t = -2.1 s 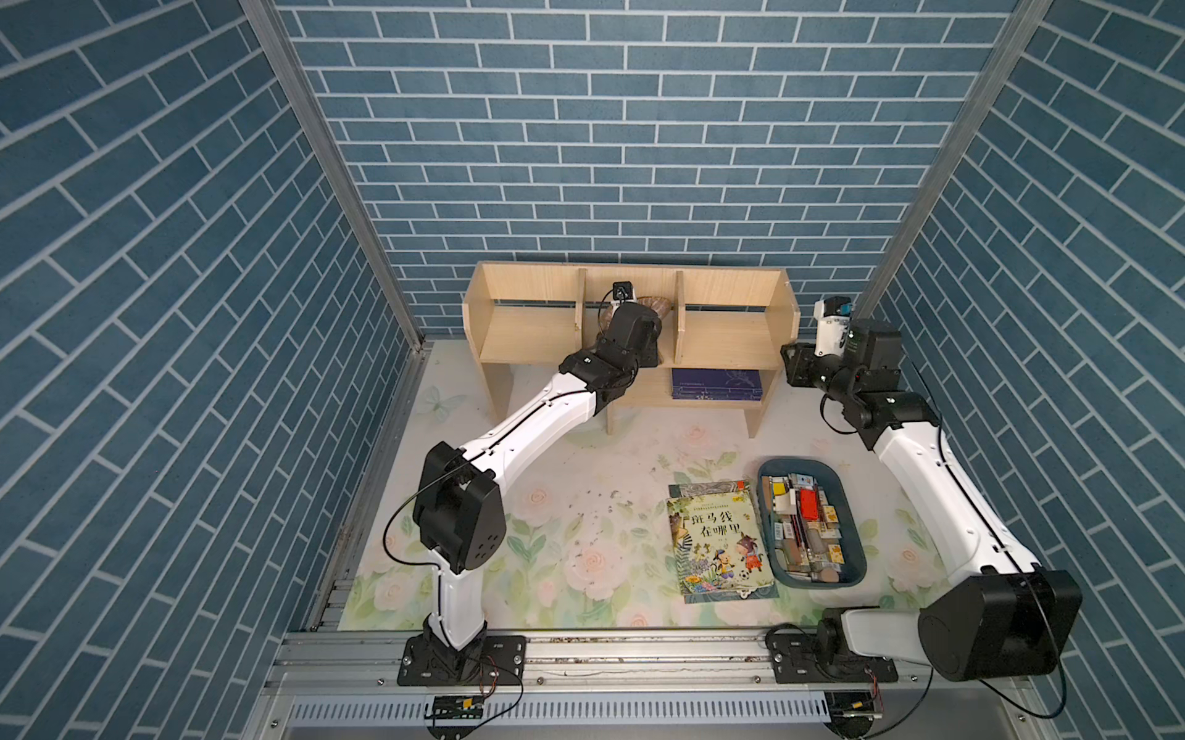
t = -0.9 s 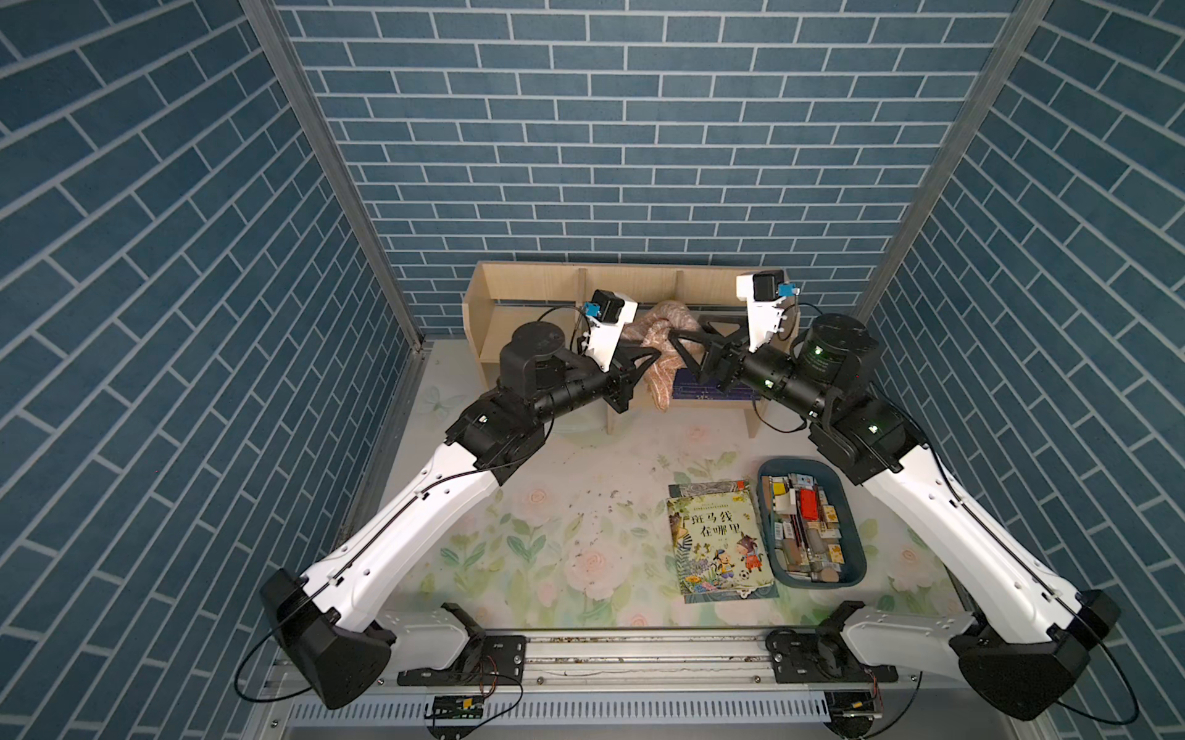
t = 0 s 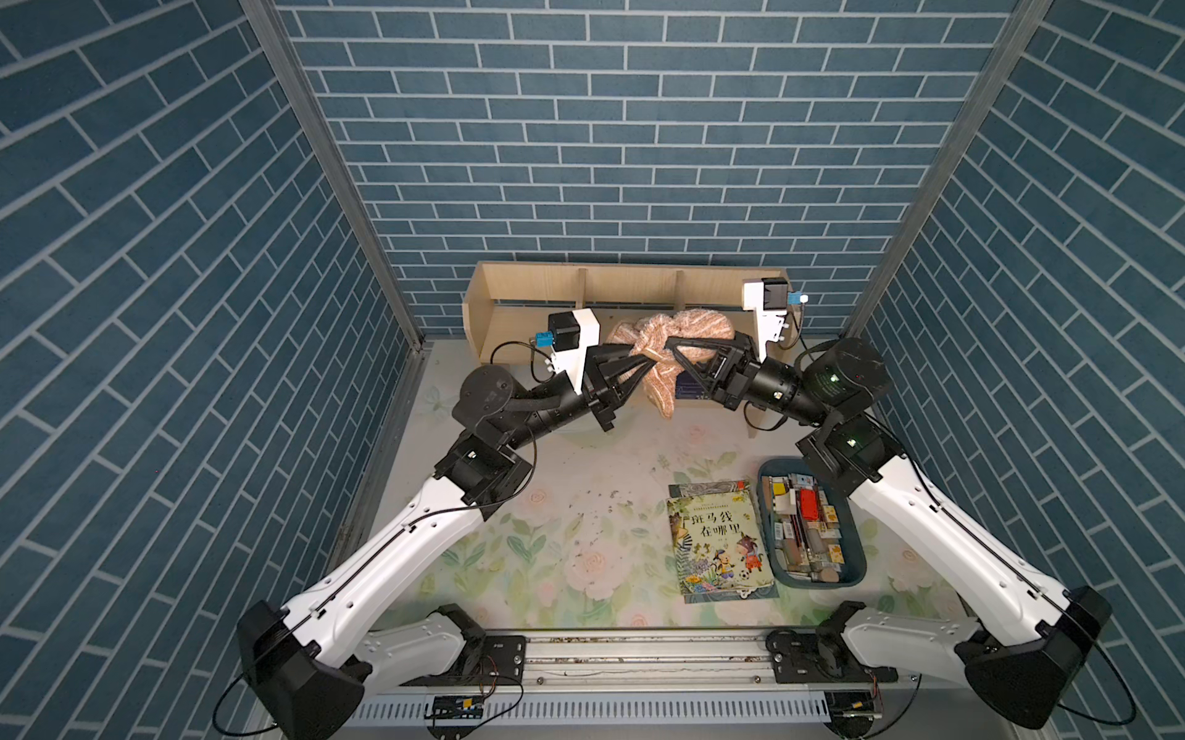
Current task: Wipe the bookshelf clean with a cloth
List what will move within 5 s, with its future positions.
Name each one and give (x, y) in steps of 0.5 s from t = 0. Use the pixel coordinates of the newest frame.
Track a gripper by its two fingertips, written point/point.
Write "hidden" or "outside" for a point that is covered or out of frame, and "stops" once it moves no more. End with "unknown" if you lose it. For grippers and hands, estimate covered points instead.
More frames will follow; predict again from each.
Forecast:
pink striped cloth: (670, 348) (752, 281) (748, 324) (750, 335) (748, 337) (748, 341) (742, 342) (733, 342) (724, 342) (741, 346) (756, 348)
robot's left gripper: (654, 347)/(658, 353) (522, 285)/(575, 289) (427, 337)/(463, 321) (456, 328)/(491, 316) (471, 319)/(484, 316) (478, 332)/(485, 331) (478, 336)/(486, 336) (480, 336)/(487, 335) (485, 334)/(492, 334) stops
robot's right gripper: (668, 340)/(668, 337) (752, 271)/(754, 271) (748, 313)/(750, 313) (754, 330)/(756, 331) (747, 334)/(749, 334) (749, 338)/(751, 338) (723, 332)/(725, 332) (765, 342)/(767, 342) (721, 334)/(723, 334) (753, 337)/(779, 339) (767, 342)/(787, 343)

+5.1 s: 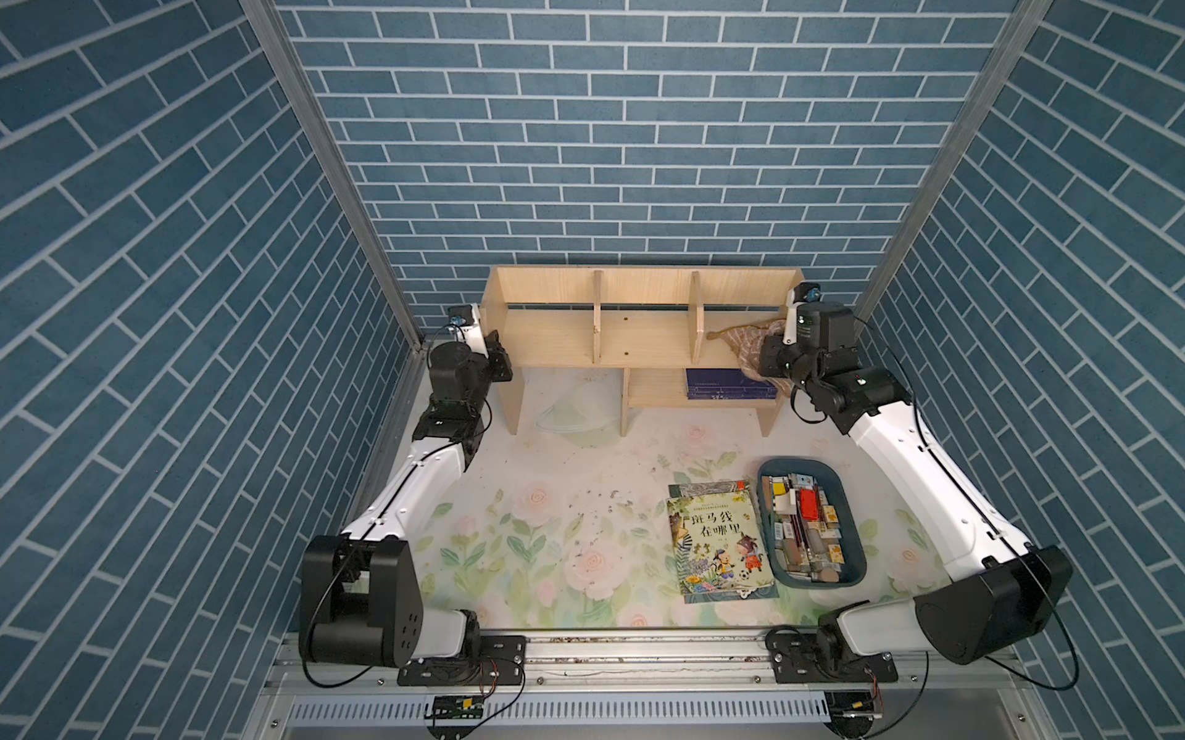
pink striped cloth: (759, 348) (736, 337) (734, 344) (737, 342) (730, 337) (729, 298) (751, 274) (766, 285) (737, 273) (786, 290) (774, 334)
robot's right gripper: (769, 343)/(775, 343) (734, 297)/(743, 298) (728, 349)/(758, 351) (761, 342)/(763, 342) (723, 346)/(750, 347) (739, 277)/(741, 277) (758, 266)/(760, 266) (776, 258)/(778, 259) (725, 256)/(727, 256) (823, 286)/(825, 287) (783, 325)/(785, 325)

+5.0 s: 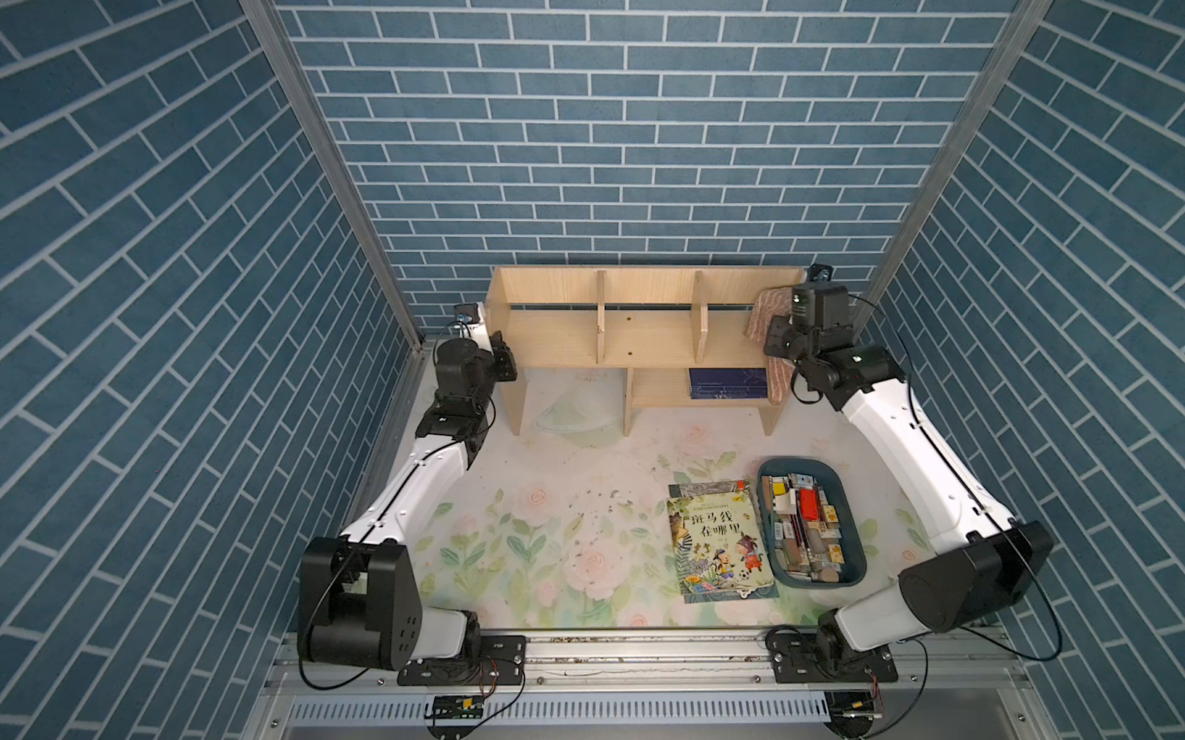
pink striped cloth: (774, 333) (768, 346) (768, 331) (733, 244) (778, 265) (791, 260) (708, 278) (676, 294) (644, 310) (676, 309) (731, 301)
robot's right gripper: (788, 325)/(790, 326) (739, 321)/(769, 323) (767, 341)/(770, 341) (725, 240)/(727, 241) (789, 270)/(792, 271) (791, 260)/(793, 261) (698, 273)/(700, 273) (646, 286)/(649, 286) (642, 340)/(644, 339) (629, 341)/(631, 341) (690, 309)/(692, 310)

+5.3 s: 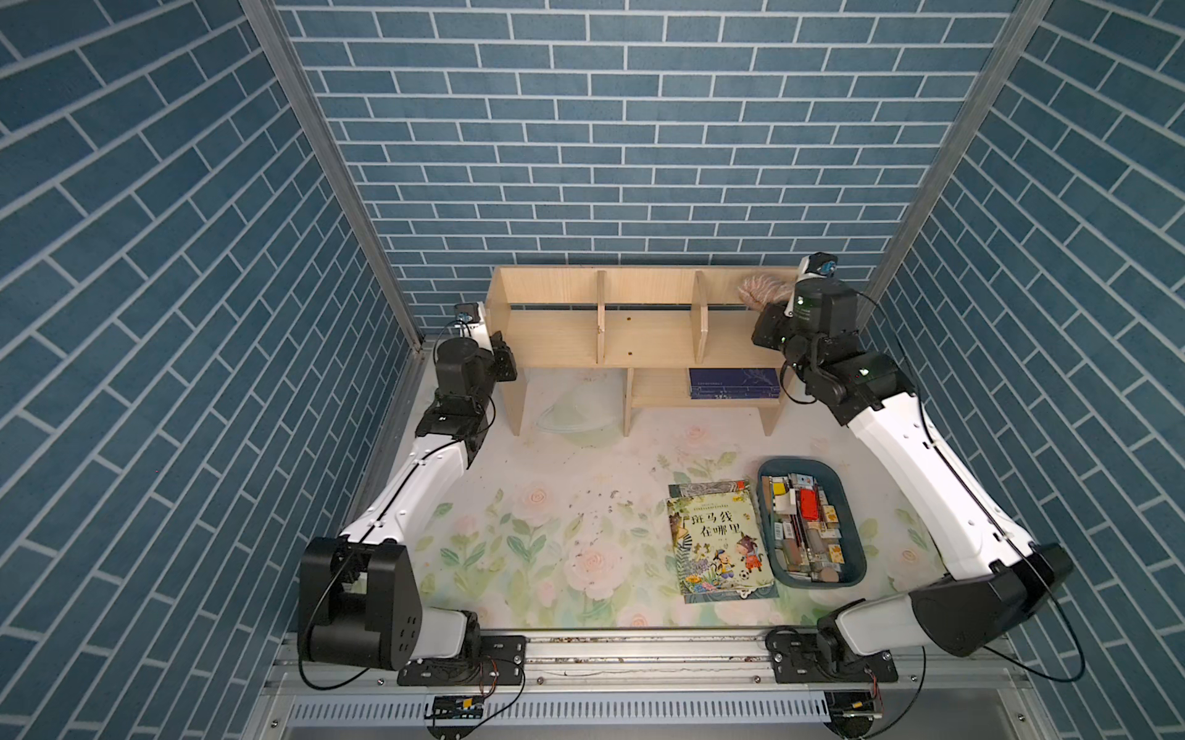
pink striped cloth: (768, 296) (757, 296) (745, 296) (733, 296) (781, 255) (693, 261) (754, 266) (780, 302) (747, 328) (711, 383) (628, 448)
robot's left gripper: (496, 336)/(503, 336) (496, 336)/(503, 336) (496, 336)/(503, 336) (496, 336)/(503, 336) (496, 336)/(503, 336) (496, 336)/(503, 336) (496, 336)/(503, 336) (496, 336)/(503, 336) (496, 336)/(503, 336) (492, 351)/(538, 345) (464, 357)/(514, 345)
robot's right gripper: (771, 308)/(774, 309) (728, 340)/(751, 344) (760, 344)/(762, 344) (733, 289)/(735, 289) (790, 255)/(791, 256) (696, 265)/(697, 265) (746, 268)/(747, 268) (798, 317)/(800, 317) (748, 345)/(750, 345) (733, 393)/(735, 393) (620, 461)/(621, 460)

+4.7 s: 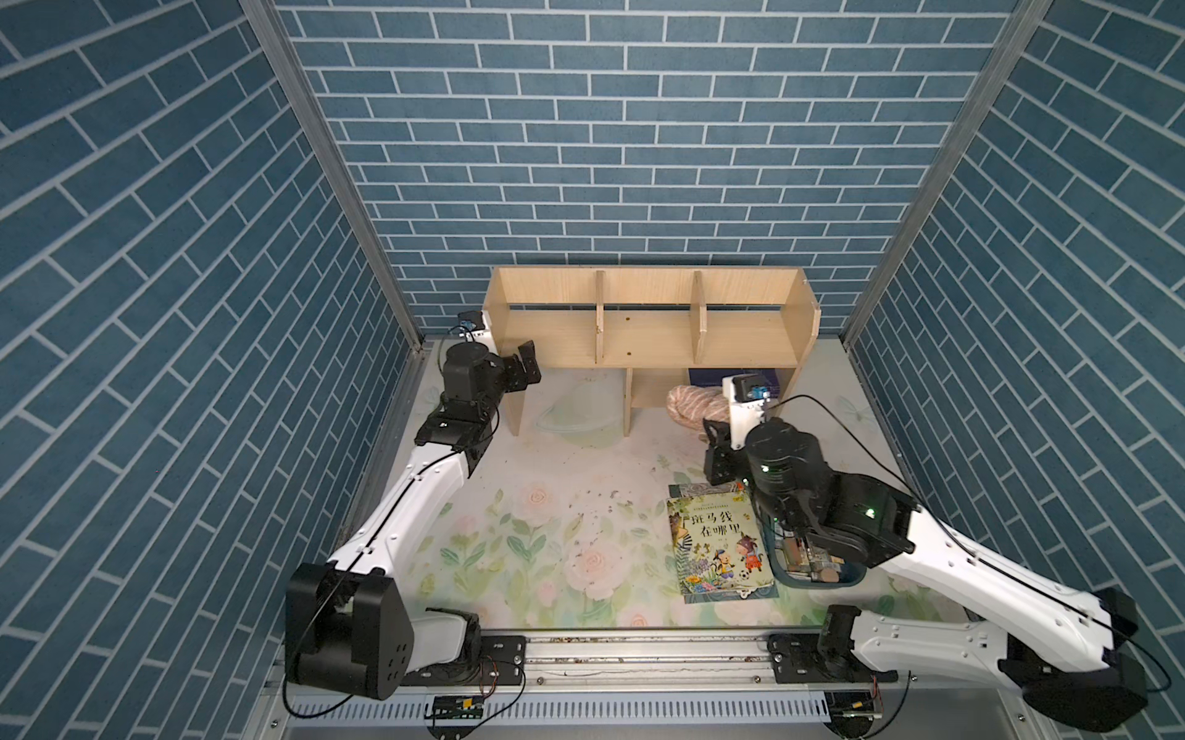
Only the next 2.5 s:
pink striped cloth: (700, 407) (609, 463) (626, 479) (638, 481) stops
robot's left gripper: (484, 351)/(531, 344) (480, 376)/(531, 367) (486, 400)/(537, 392) (422, 406)/(474, 381) (433, 456)/(479, 438) (438, 441)/(486, 427)
robot's right gripper: (705, 420)/(707, 420) (618, 466)/(623, 465) (654, 437)/(700, 429) (791, 425)/(843, 449) (843, 481)/(893, 509) (799, 436)/(847, 446)

